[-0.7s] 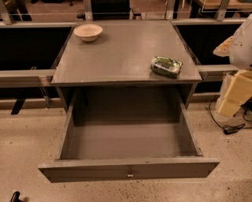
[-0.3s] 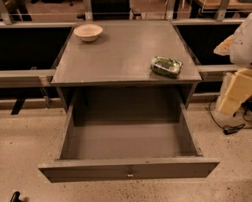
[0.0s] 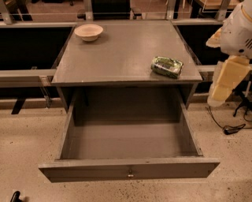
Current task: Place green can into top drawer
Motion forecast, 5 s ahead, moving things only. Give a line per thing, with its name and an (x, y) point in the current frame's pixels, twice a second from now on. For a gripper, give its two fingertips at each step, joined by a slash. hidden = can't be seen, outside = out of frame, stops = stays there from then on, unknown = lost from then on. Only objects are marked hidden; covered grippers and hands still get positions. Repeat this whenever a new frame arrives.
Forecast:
green can: (167, 67) (167, 67) (167, 67) (167, 67) (167, 67) (166, 67) (166, 67) (164, 70) (157, 84) (149, 107) (144, 131)
robot gripper with yellow fingers: (214, 104)/(212, 93) (193, 85)/(192, 72) (180, 79)/(182, 65) (172, 80)/(175, 65) (168, 81)/(172, 65) (168, 80)/(172, 65) (169, 77)/(172, 66) (169, 79)/(170, 69) (164, 94)/(165, 82) (157, 117)/(157, 106) (152, 140)/(151, 130)

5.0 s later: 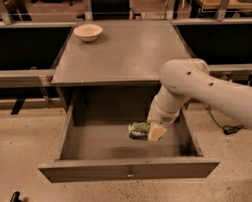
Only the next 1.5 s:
green can: (144, 131) (140, 137) (142, 143) (145, 147)
robot gripper with yellow fingers: (152, 140)/(151, 130) (148, 146)/(148, 136) (147, 151)/(147, 137) (148, 154)/(147, 137)

